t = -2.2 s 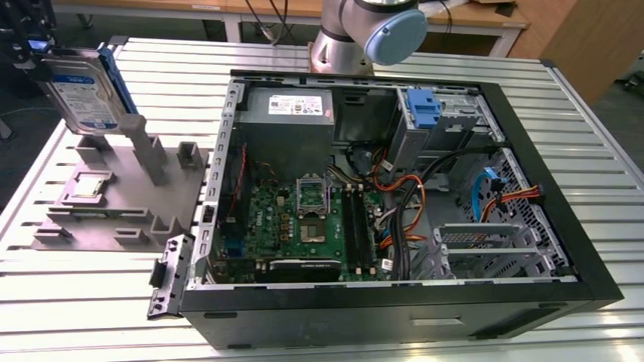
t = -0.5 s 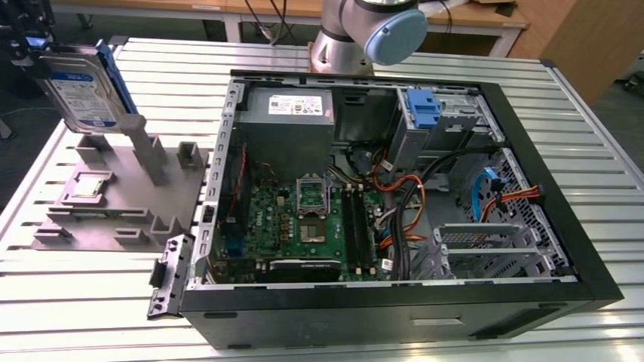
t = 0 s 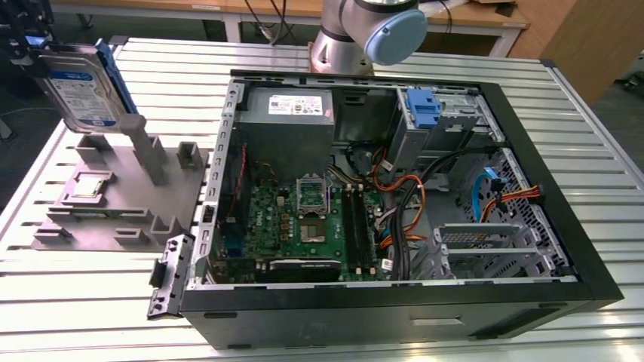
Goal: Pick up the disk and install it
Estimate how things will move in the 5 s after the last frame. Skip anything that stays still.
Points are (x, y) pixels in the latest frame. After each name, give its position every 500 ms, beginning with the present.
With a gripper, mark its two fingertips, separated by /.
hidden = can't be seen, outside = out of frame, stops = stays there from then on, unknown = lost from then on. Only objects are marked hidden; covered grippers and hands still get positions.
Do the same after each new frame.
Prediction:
gripper: (51, 70)/(41, 82) (51, 69)/(41, 81) (50, 68)/(40, 81) (50, 68)/(40, 80) (50, 67)/(39, 79) (49, 66)/(39, 79) (48, 65)/(38, 77) (47, 63)/(37, 76) (46, 62)/(36, 74) stops

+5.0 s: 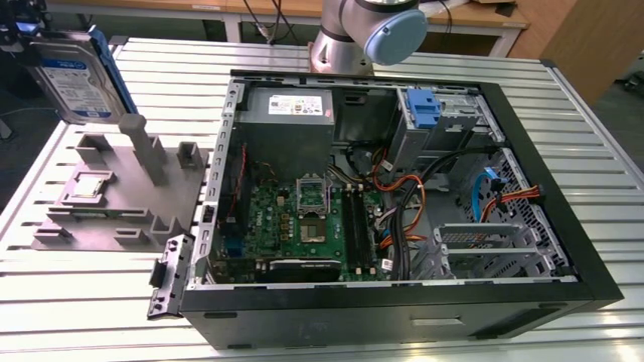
hard disk in blue caddy: (82, 76) (82, 75) (82, 74) (81, 74) (81, 72) (79, 70) (78, 68) (77, 66) (76, 64) stops
gripper: (44, 59)/(34, 71) (43, 57)/(33, 69) (43, 56)/(32, 69) (42, 56)/(31, 68) (41, 54)/(30, 66) (40, 52)/(29, 64) (39, 50)/(28, 62) (37, 48)/(26, 61) (36, 46)/(25, 58) stops

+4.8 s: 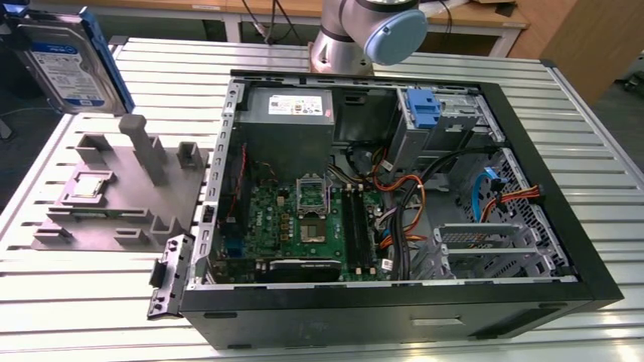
hard disk in blue caddy: (74, 61) (74, 61) (73, 60) (73, 59) (72, 57) (71, 55) (70, 54) (69, 52) stops
gripper: (34, 43)/(23, 55) (33, 42)/(22, 54) (33, 42)/(22, 54) (32, 40)/(21, 53) (31, 39)/(20, 51) (30, 37)/(18, 49) (29, 35)/(17, 47) (28, 33)/(16, 45) (26, 31)/(14, 43) stops

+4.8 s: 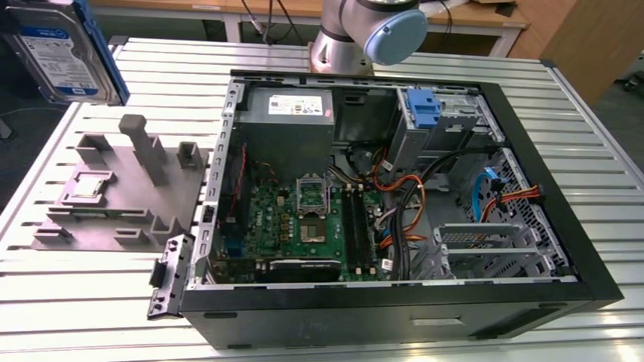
hard disk in blue caddy: (66, 48) (66, 47) (65, 45) (64, 43) (63, 41) (61, 37) (58, 33) (55, 29) stops
gripper: (24, 28)/(12, 40) (23, 26)/(11, 38) (23, 26)/(11, 38) (22, 25)/(10, 37) (20, 22)/(8, 34) (17, 17)/(4, 29) (14, 12)/(0, 23) (10, 6)/outside stops

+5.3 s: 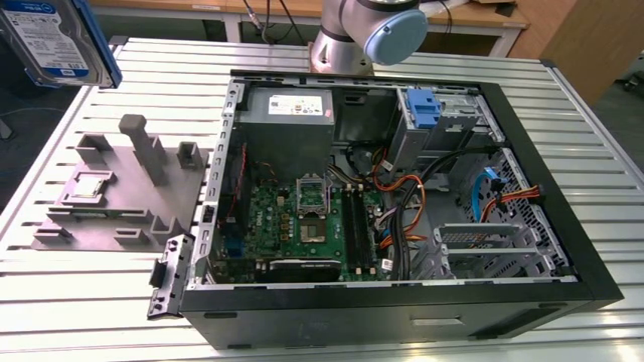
hard disk in blue caddy: (53, 26) (52, 24) (51, 21) (49, 18) (47, 15) (46, 12) (44, 9) stops
gripper: (8, 4)/outside (7, 2)/outside outside outside outside outside outside outside outside outside outside

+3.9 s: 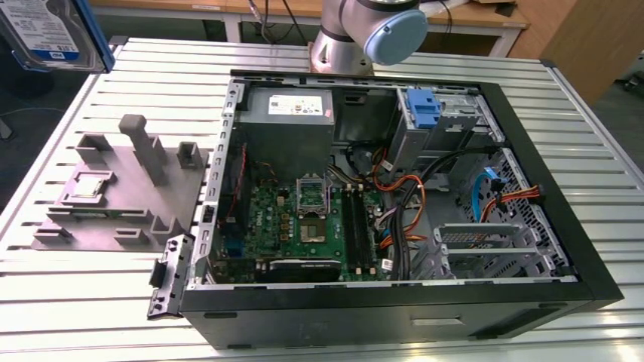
hard disk in blue caddy: (44, 8) (42, 8) (40, 7) (39, 7) (37, 6) (34, 7) (30, 8) (26, 11) (22, 14) stops

